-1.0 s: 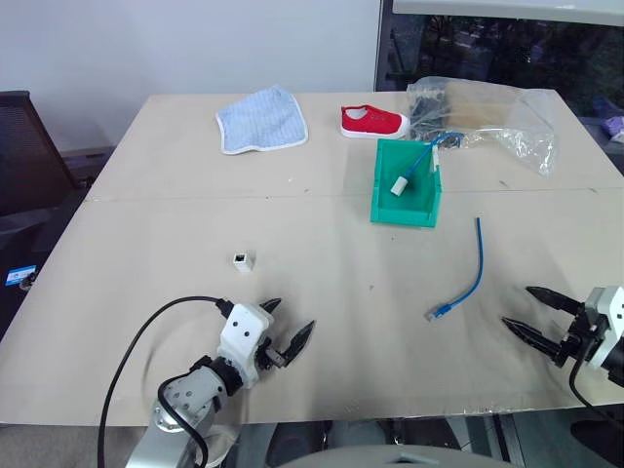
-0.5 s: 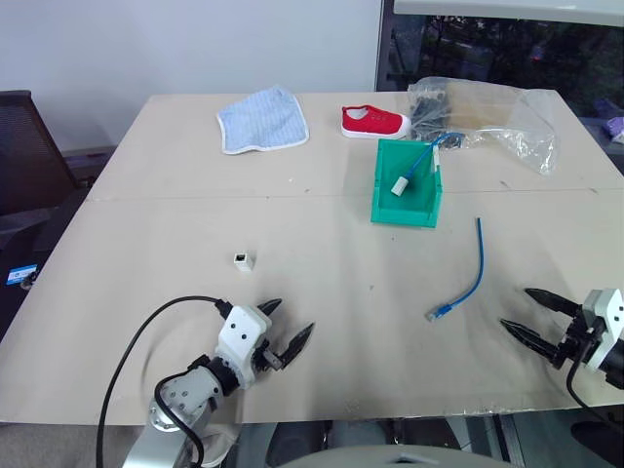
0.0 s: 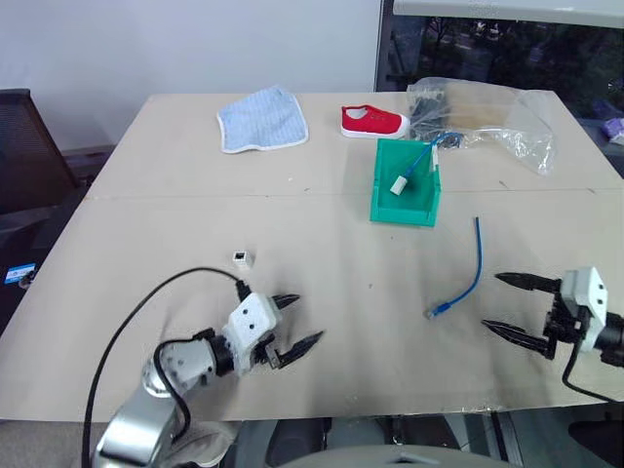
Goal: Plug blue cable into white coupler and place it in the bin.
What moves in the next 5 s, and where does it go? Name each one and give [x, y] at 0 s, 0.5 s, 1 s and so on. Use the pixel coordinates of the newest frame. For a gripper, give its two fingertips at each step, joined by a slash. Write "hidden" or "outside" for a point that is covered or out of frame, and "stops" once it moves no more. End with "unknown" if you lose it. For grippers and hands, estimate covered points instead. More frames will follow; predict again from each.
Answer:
blue cable: [473, 278] [474, 280] [478, 287] [430, 254] [425, 255] [422, 255] [435, 246] [444, 245] [450, 248] [459, 240] [464, 230]
left gripper: [301, 296]/[325, 331] [346, 306]/[354, 358] [341, 314]/[347, 368] [328, 283]/[337, 326] [343, 266]/[352, 296] [365, 260]/[370, 275] [388, 258]/[389, 263] [395, 257]/[394, 262] [402, 259]/[401, 263] [365, 208]/[380, 234] [219, 248]/[256, 253]
right gripper: [494, 276]/[481, 321] [441, 287]/[447, 334] [431, 304]/[433, 312] [381, 259]/[381, 268] [409, 258]/[399, 281] [447, 261]/[425, 293] [434, 280]/[411, 306] [405, 251]/[393, 265] [401, 247]/[397, 251] [409, 240]/[406, 244] [409, 231]/[406, 235]

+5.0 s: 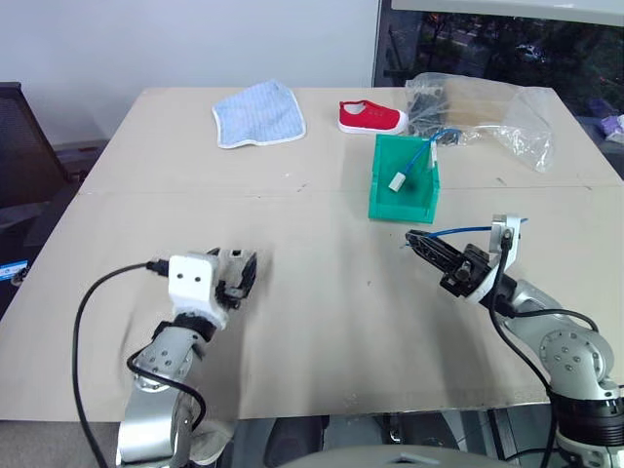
blue cable: [464, 230] [466, 233] [469, 233] [462, 222] [442, 225] [431, 226] [419, 227] [419, 225] [435, 179] [443, 125] [418, 141]
white coupler: [238, 257] [234, 259] [272, 245] [376, 273] [373, 275] [371, 276] [370, 277] [368, 277] [380, 235] [392, 182] [380, 198]
left gripper: [219, 248]/[256, 253] [223, 254]/[261, 256] [266, 239]/[283, 239] [386, 272]/[389, 286] [384, 274]/[387, 289] [383, 275]/[386, 290] [381, 276]/[384, 291] [379, 272]/[381, 296] [359, 229]/[371, 262] [328, 183]/[358, 209] [325, 193]/[355, 221]
right gripper: [409, 231]/[406, 235] [409, 234]/[406, 238] [410, 235]/[407, 239] [394, 251]/[392, 259] [379, 260]/[377, 270] [373, 262]/[372, 272] [369, 265]/[367, 276] [367, 261]/[366, 271] [381, 213]/[379, 222] [417, 143]/[410, 153] [460, 119]/[444, 137]

